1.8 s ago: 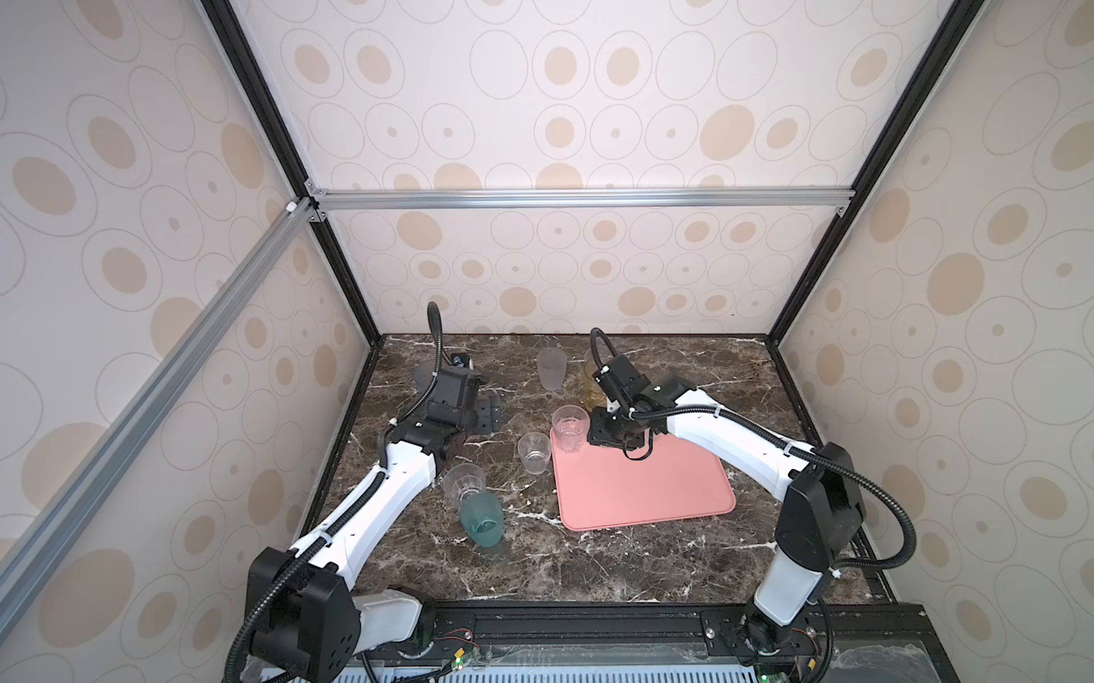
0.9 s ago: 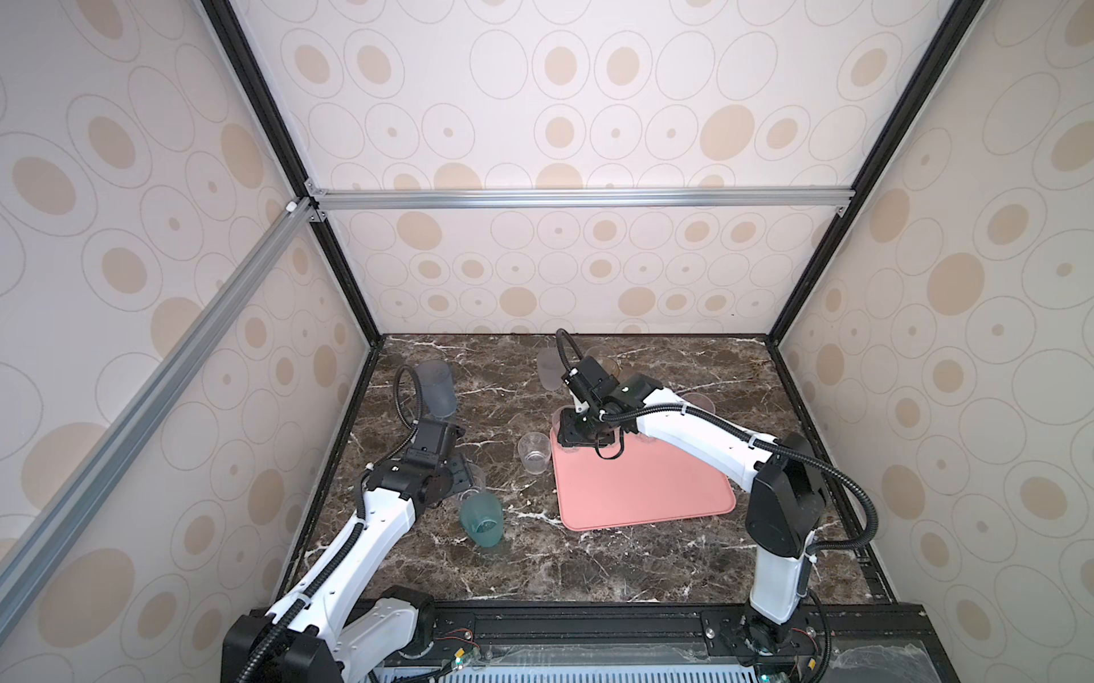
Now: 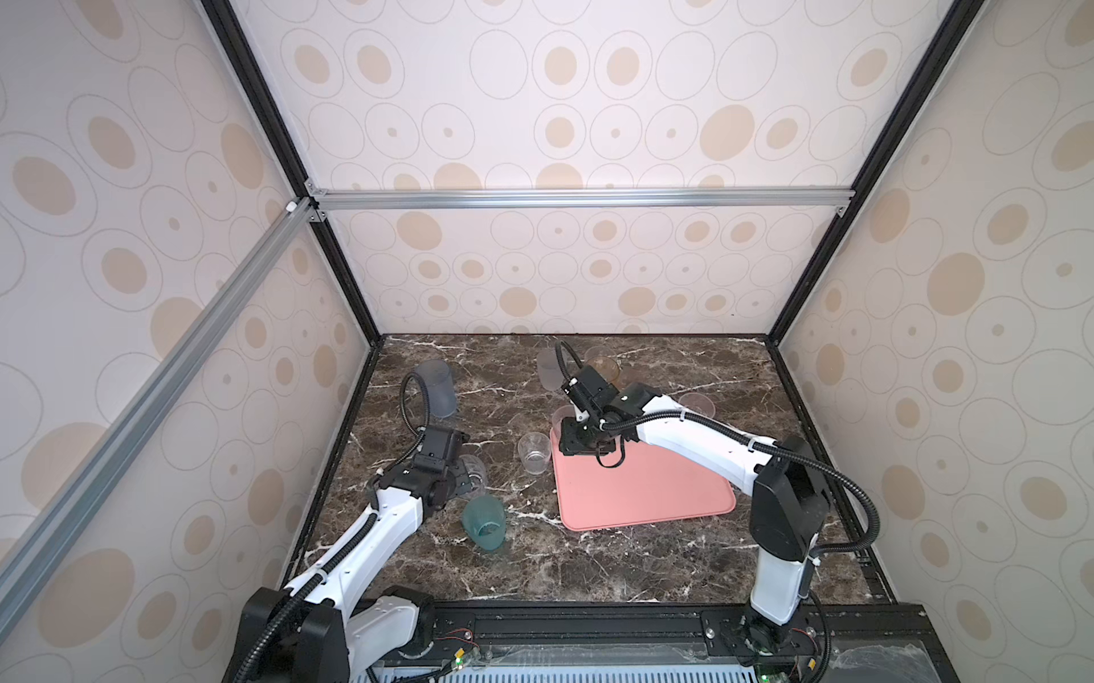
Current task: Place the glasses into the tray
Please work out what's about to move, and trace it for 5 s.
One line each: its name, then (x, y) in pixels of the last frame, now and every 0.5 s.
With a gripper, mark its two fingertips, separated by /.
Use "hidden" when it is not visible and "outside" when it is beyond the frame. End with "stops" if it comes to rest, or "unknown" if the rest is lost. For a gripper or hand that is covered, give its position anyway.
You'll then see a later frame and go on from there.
clear faceted glass: (467, 476) (492, 416) (529, 422) (532, 411) (538, 405) (575, 398) (590, 450) (586, 463) stops
robot's left gripper: (447, 481)/(448, 480) (473, 420)/(474, 419) (507, 423)/(508, 422) (516, 409)/(518, 408) (515, 395)/(534, 389) (483, 397)/(514, 394) (495, 417)/(524, 416) stops
robot's right gripper: (559, 446)/(577, 446) (542, 421)/(560, 421) (530, 403)/(548, 402) (543, 400)/(551, 399) (552, 396)/(554, 396) (593, 395)/(595, 395) (610, 451)/(612, 451) (601, 457)/(603, 457) (595, 461)/(597, 460) (590, 464)/(597, 462) (596, 428)/(610, 428)

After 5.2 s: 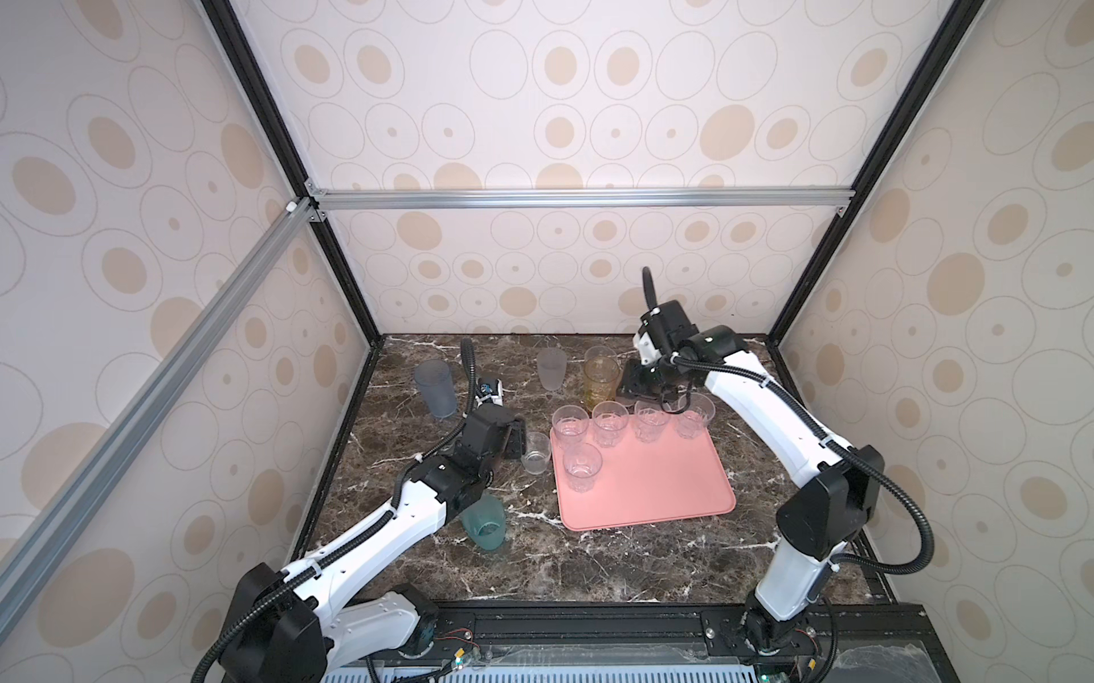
clear faceted glass: (602, 371) (602, 371) (602, 371) (602, 371) (602, 371) (602, 370) (602, 368) (607, 352) (621, 343) (632, 382) (623, 446)
robot's left gripper: (489, 419)/(521, 420) (506, 417)/(540, 422) (515, 421)/(548, 427) (515, 421)/(548, 427) (512, 422)/(546, 428) (508, 422)/(543, 428) (511, 424)/(545, 429) (511, 424)/(544, 430) (508, 421)/(543, 426) (536, 410)/(573, 419) (538, 421)/(575, 430)
robot's right gripper: (617, 392)/(631, 394) (641, 354)/(656, 359) (634, 359)/(647, 362) (610, 371)/(621, 374) (609, 361)/(622, 364) (614, 350)/(629, 353) (609, 353)/(620, 355) (617, 352)/(619, 352) (635, 321)/(636, 321) (663, 383)/(665, 383) (642, 455)/(643, 455)

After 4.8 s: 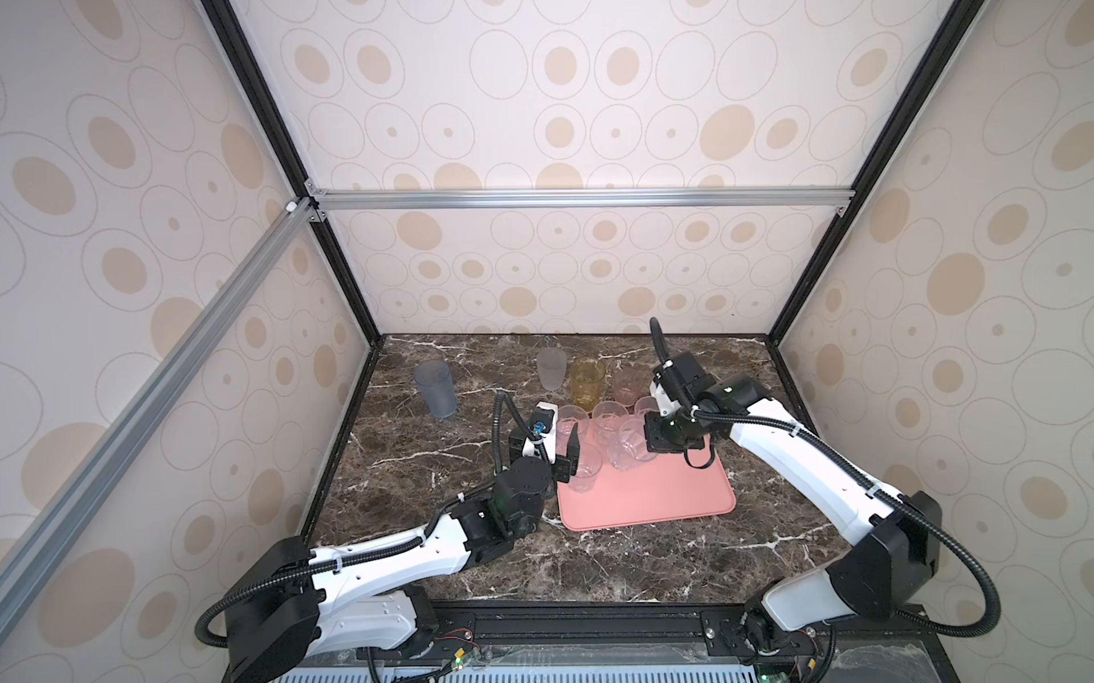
clear faceted glass: (626, 441) (619, 453) stops
robot's left gripper: (539, 417)/(576, 426) (534, 428)/(571, 437) (534, 428)/(571, 437) (533, 428)/(571, 437) (530, 423)/(565, 433) (514, 382)/(539, 385) (519, 390)/(542, 392) (505, 429)/(528, 431) (516, 443)/(536, 445) (510, 445)/(530, 448) (503, 448)/(523, 451)
robot's right gripper: (649, 442)/(651, 442) (638, 462)/(639, 462) (634, 456)/(636, 456) (636, 454)/(637, 454) (626, 445)/(639, 443) (635, 418)/(650, 417) (641, 427)/(656, 426) (633, 411)/(647, 411) (633, 409)/(647, 409) (627, 383)/(640, 383) (645, 371)/(658, 372)

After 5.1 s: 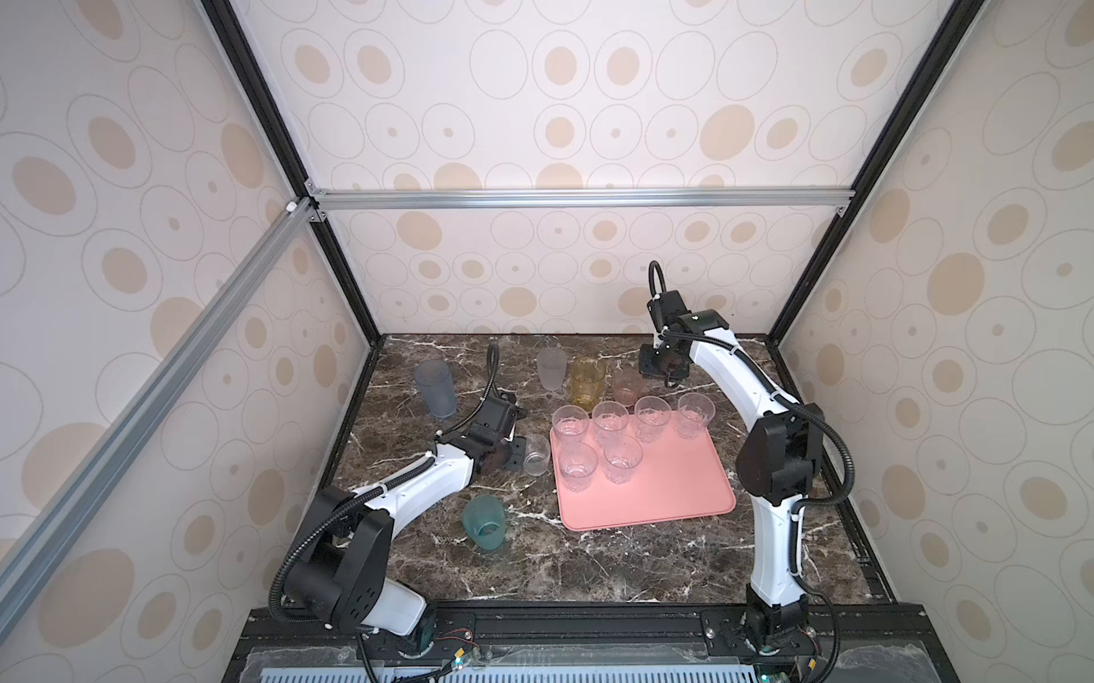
tall frosted glass: (552, 369) (552, 369) (552, 369) (552, 369) (552, 369) (552, 369) (553, 369) (546, 363) (532, 354) (537, 364) (556, 388)
robot's left gripper: (501, 448)/(522, 451) (504, 445)/(525, 449) (511, 387)/(537, 390) (527, 345)/(552, 345) (530, 351)/(552, 353) (533, 359)/(550, 360) (538, 359)/(546, 360) (537, 359)/(539, 359) (518, 342)/(520, 342) (517, 356)/(518, 356) (546, 387)/(547, 387)
robot's right gripper: (644, 372)/(656, 373) (633, 369)/(645, 371) (624, 366)/(637, 368) (632, 387)/(645, 389) (634, 388)/(647, 390) (634, 388)/(647, 390) (634, 389)/(647, 391) (633, 390)/(646, 392) (617, 387)/(630, 387) (578, 383)/(594, 380) (570, 382)/(588, 379)

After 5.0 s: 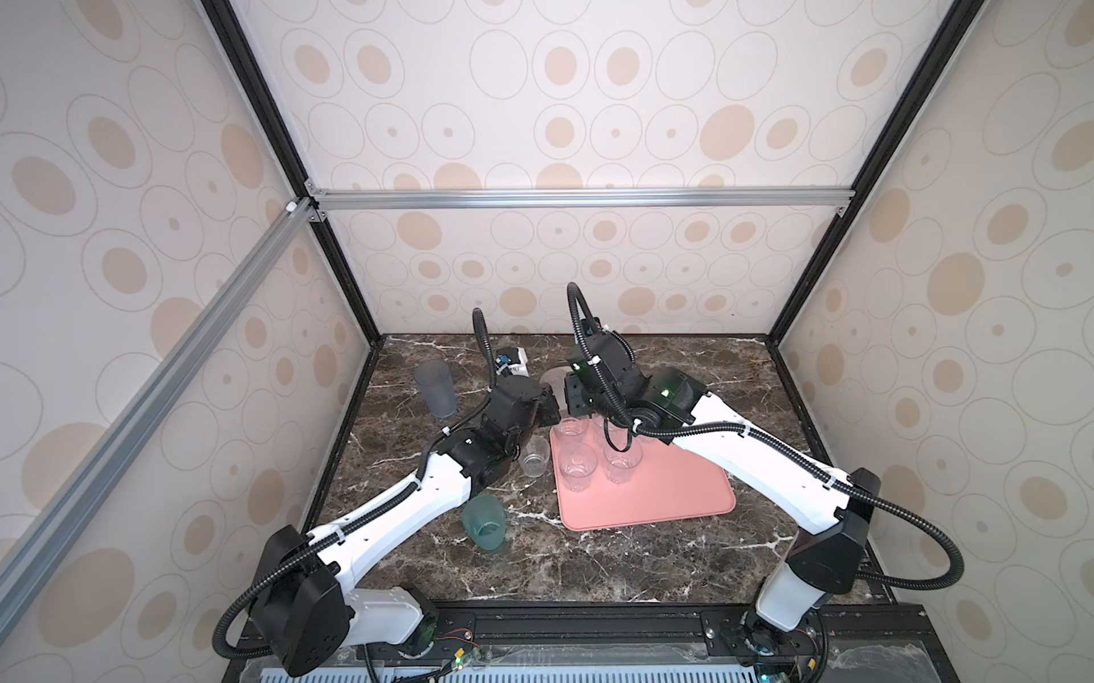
tall frosted glass: (556, 388) (564, 393) (570, 393) (575, 391) (634, 381) (661, 403) (677, 434) (668, 442) stops
robot's left gripper: (546, 387)/(547, 387) (555, 390)/(557, 389) (562, 387)/(566, 387) (558, 380)/(572, 376) (541, 386)/(560, 382) (534, 402)/(555, 398) (537, 410)/(558, 406) stops
robot's right gripper: (570, 382)/(588, 379) (579, 382)/(593, 378) (592, 378)/(598, 377) (600, 375)/(600, 375) (645, 375)/(646, 375) (702, 408)/(703, 408) (696, 437)/(696, 437) (686, 443)/(687, 444) (683, 446)/(684, 446) stops

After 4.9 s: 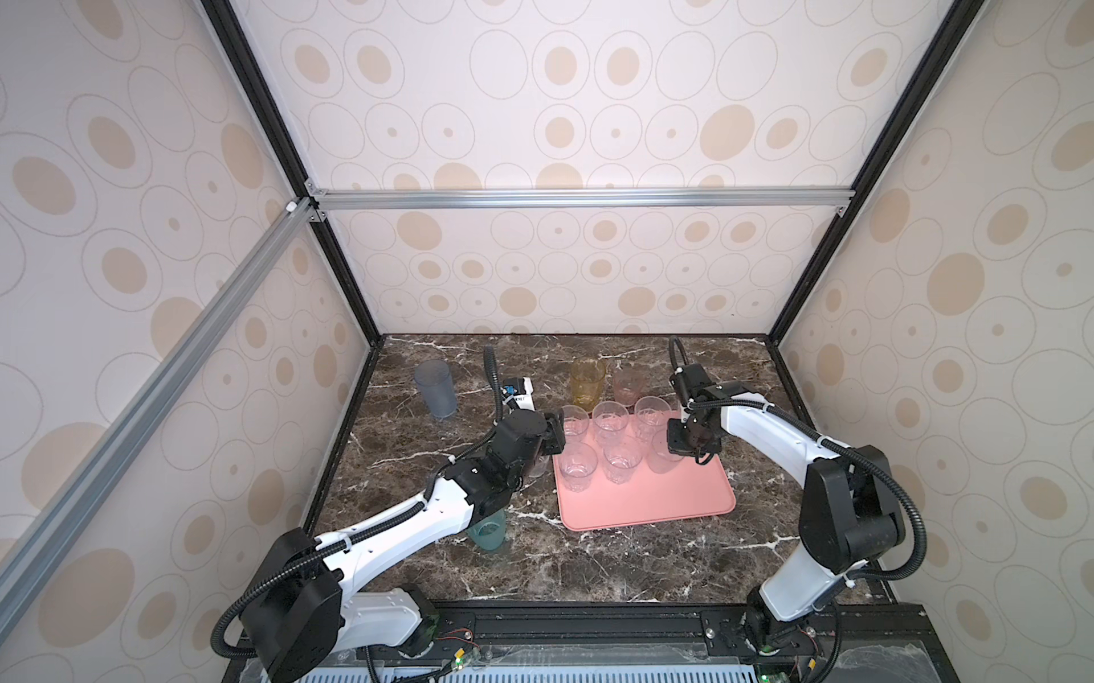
small clear glass: (533, 452) (533, 452) (533, 452) (533, 452) (533, 452) (531, 450) (530, 438) (549, 424) (560, 422) (562, 422) (619, 412)
robot's left gripper: (540, 415)/(562, 412) (536, 417)/(559, 414) (516, 430)/(536, 434) (514, 448)/(529, 452) (513, 449)/(524, 452) (518, 445)/(518, 446) (505, 431)/(506, 431) (541, 420)/(541, 420) (548, 417)/(549, 417) (550, 411)/(560, 411) (524, 393)/(545, 394)
robot's right gripper: (681, 448)/(683, 449) (674, 433)/(688, 435) (669, 409)/(681, 413) (650, 417)/(662, 420) (645, 418)/(657, 421) (642, 419)/(654, 422) (611, 419)/(623, 421) (572, 407)/(587, 408) (571, 413)/(581, 412) (582, 414)/(584, 414) (618, 391)/(619, 391)

